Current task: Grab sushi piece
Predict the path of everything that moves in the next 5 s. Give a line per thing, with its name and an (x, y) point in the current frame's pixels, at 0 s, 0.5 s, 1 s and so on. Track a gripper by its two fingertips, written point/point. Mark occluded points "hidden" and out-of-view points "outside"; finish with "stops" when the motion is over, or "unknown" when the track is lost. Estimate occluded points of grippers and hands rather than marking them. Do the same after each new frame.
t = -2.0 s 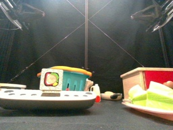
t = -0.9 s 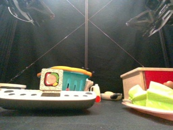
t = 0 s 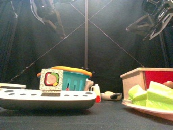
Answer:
white square toy sushi piece: (51, 80) (51, 80) (51, 80) (52, 81) (53, 82) (53, 83) (52, 83) (52, 83) (54, 83) (57, 84) (59, 84)
left gripper: (64, 37)/(62, 38) (57, 36)/(55, 37) (58, 54)/(55, 55) (55, 64)/(55, 64) (53, 74)/(55, 74) (51, 76)/(53, 76) (55, 67)/(54, 68) (49, 73)/(53, 75) (46, 86)/(50, 83) (47, 89)/(51, 85) (51, 89)/(56, 84)
right gripper: (126, 29)/(128, 31) (126, 30)/(127, 31) (125, 34)/(126, 36) (126, 35)/(127, 37) (126, 36)/(127, 38) (126, 37)/(127, 39) (126, 37)/(127, 39) (126, 40)/(127, 42) (126, 41)/(127, 43) (125, 43)/(127, 45) (125, 43)/(127, 45)

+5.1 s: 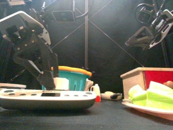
white square toy sushi piece: (59, 84) (60, 84) (57, 65) (42, 58) (34, 56) (33, 55) (33, 54) (33, 51) (37, 43) (36, 42) (36, 45)
left gripper: (52, 89)/(57, 83) (54, 88)/(57, 83) (53, 69)/(54, 62) (37, 63)/(39, 54) (29, 62)/(30, 52) (29, 60)/(30, 51) (28, 58)/(30, 48) (29, 55)/(30, 45) (33, 46)/(33, 37) (33, 46)/(32, 37) (32, 50)/(32, 40)
right gripper: (125, 43)/(127, 45) (120, 45)/(121, 47) (97, 41)/(99, 43) (67, 40)/(68, 44) (41, 41)/(44, 48) (32, 43)/(36, 49) (36, 45)/(40, 51) (42, 43)/(46, 52) (39, 38)/(44, 51) (36, 37)/(43, 50) (37, 41)/(42, 50)

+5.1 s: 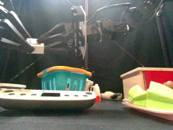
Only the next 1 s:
left gripper: (32, 51)/(32, 41) (32, 55)/(29, 44) (33, 58)/(29, 43)

